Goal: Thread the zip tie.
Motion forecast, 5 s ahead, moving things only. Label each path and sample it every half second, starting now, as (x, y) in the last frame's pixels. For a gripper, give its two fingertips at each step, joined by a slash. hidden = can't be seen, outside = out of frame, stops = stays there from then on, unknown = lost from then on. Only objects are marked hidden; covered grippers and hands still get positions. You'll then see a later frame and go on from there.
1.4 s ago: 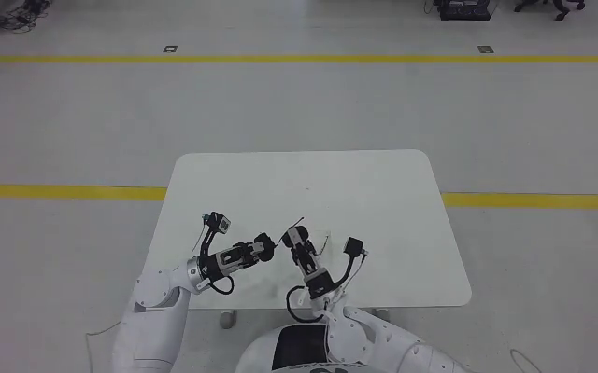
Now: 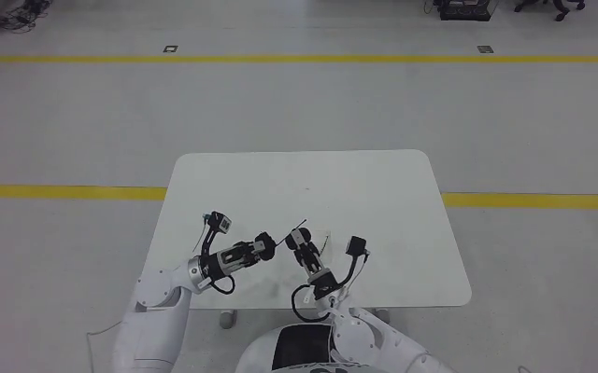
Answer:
short black zip tie: (268, 246) (271, 246) (270, 245) (270, 246) (271, 247) (272, 247) (272, 248) (271, 247) (269, 243) (266, 239) (262, 235)
robot's right gripper: (294, 228)/(294, 228) (292, 229)/(293, 230) (291, 231)/(291, 232) (296, 227)/(296, 228) (297, 227)/(297, 227) (298, 228)/(298, 228) (294, 230)/(294, 230) (295, 229)/(295, 229) (298, 224)/(296, 234) (303, 226)/(299, 241) (303, 227)/(298, 241)

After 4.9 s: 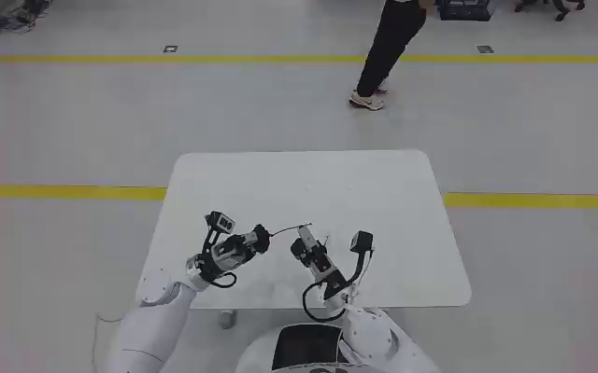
long black zip tie: (291, 228) (285, 216) (284, 215) (288, 217) (293, 220) (305, 227) (306, 225) (306, 226) (307, 229) (307, 230) (309, 233)
short black zip tie: (263, 237) (258, 228) (257, 227) (261, 230) (267, 233) (278, 240) (279, 239) (279, 240) (279, 242) stops
robot's left gripper: (268, 232)/(267, 232) (262, 224)/(261, 224) (262, 224)/(262, 224) (266, 228)/(265, 228) (267, 230)/(267, 230) (281, 237)/(281, 237) (282, 236)/(282, 236) (282, 238)/(282, 237) (284, 240)/(283, 240) stops
robot's right gripper: (303, 227)/(298, 241) (321, 221)/(306, 239) (338, 226)/(311, 249) (344, 224)/(316, 245) (325, 237)/(325, 243) (311, 239)/(322, 233) (304, 234)/(312, 230) (300, 229)/(307, 226) (297, 225)/(301, 223) (297, 225)/(299, 224) (297, 226)/(297, 226)

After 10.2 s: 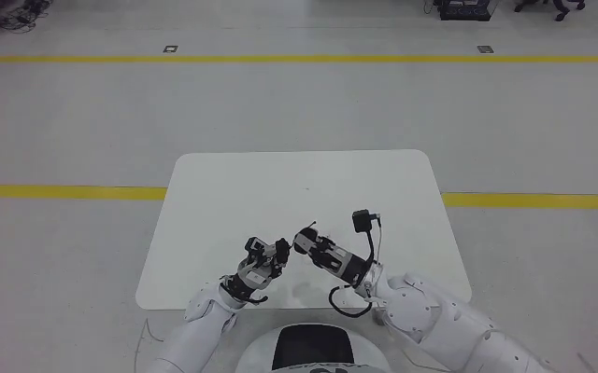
long black zip tie: (301, 235) (300, 235) (300, 235) (301, 234) (308, 228) (297, 216) (288, 205) (284, 201) (286, 201) (293, 205) (301, 208)
short black zip tie: (284, 244) (285, 245) (285, 245) (285, 245) (284, 242) (276, 232) (270, 224) (266, 221) (269, 221) (275, 224) (283, 227)
robot's left gripper: (287, 243)/(287, 243) (288, 244)/(288, 244) (290, 245)/(289, 245) (289, 244)/(288, 243) (288, 240)/(287, 240) (281, 230)/(280, 230) (272, 222)/(272, 222) (269, 220)/(269, 220) (272, 220)/(271, 220) (279, 225)/(279, 225) (286, 226)/(285, 226)
robot's right gripper: (295, 235)/(295, 235) (294, 234)/(294, 234) (293, 235)/(293, 235) (295, 234)/(295, 234) (300, 239)/(311, 230) (303, 247)/(314, 235) (314, 231)/(314, 233) (357, 215)/(324, 238) (354, 223)/(317, 245) (356, 222)/(308, 252) (357, 219)/(305, 251)

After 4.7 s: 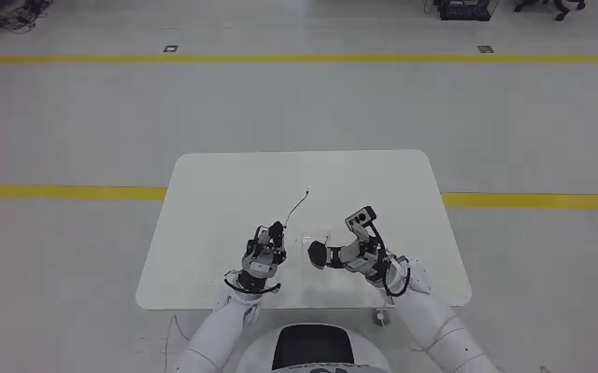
long black zip tie: (295, 207) (305, 208) (313, 210) (316, 212) (317, 213) (307, 212) (304, 212) (304, 212) stops
short black zip tie: (278, 226) (287, 228) (293, 230) (296, 231) stops
robot's left gripper: (280, 226)/(279, 226) (290, 226)/(290, 226) (297, 229)/(296, 229) (300, 231)/(299, 231) stops
robot's right gripper: (357, 222)/(308, 253) (359, 216)/(305, 247) (330, 218)/(305, 235) (319, 224)/(305, 234) (315, 226)/(306, 233) (311, 229)/(310, 231) stops

